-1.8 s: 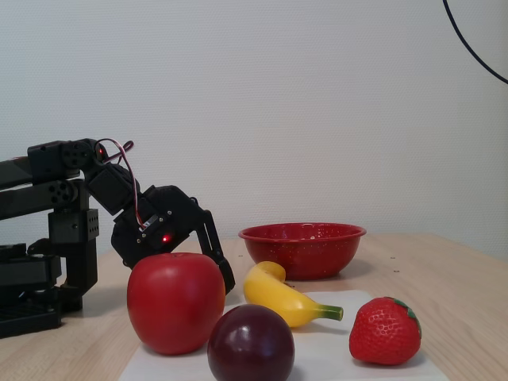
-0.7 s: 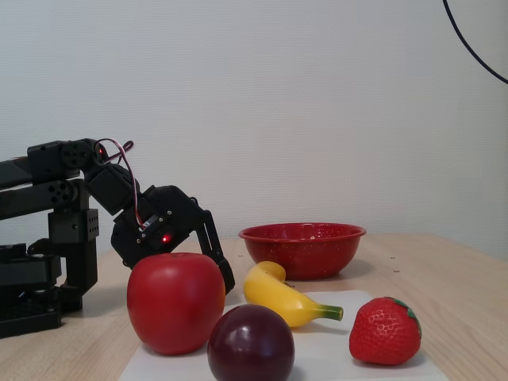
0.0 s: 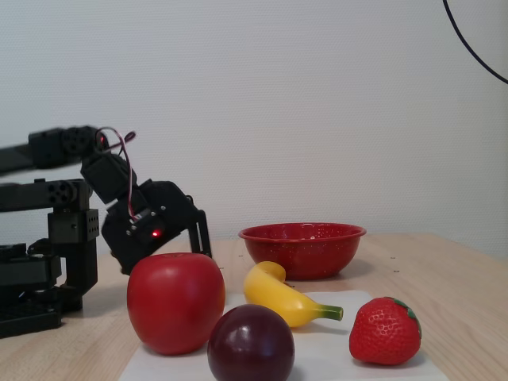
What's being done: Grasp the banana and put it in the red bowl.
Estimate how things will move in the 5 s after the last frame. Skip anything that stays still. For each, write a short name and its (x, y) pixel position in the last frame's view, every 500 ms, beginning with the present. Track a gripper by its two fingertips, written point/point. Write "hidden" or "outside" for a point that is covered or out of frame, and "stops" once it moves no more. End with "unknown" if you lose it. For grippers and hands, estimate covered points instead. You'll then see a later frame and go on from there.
black two-finger gripper: (191, 294)/(209, 287) (172, 271)/(193, 268) (191, 250)/(209, 246) (189, 257)/(274, 241) (202, 264)/(302, 259) (214, 279)/(311, 281) (225, 302)/(319, 303) (229, 304)/(323, 304) (231, 306)/(323, 304) (233, 307)/(308, 301) (239, 299)/(298, 293)

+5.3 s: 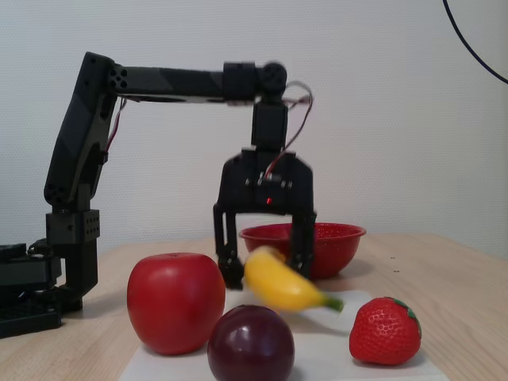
yellow banana: (283, 283) (302, 240) (312, 200) (308, 174) (296, 190) (299, 226) (289, 228) stops
black two-finger gripper: (236, 289)/(297, 283) (254, 254)/(316, 244) (266, 221)/(322, 204) (268, 200)/(311, 175) (263, 207)/(300, 184) (279, 223)/(311, 199) (287, 214)/(303, 203) (279, 210)/(291, 203) (267, 210)/(279, 202) (255, 210)/(268, 202) (240, 263)/(253, 253)

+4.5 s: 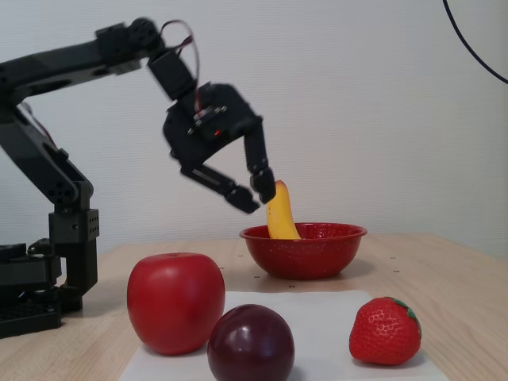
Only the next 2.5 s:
black two-finger gripper: (255, 210)/(268, 202) (240, 263)/(253, 253) (229, 296)/(242, 285) (224, 299)/(237, 288) (218, 301)/(232, 292) (214, 302)/(229, 294)

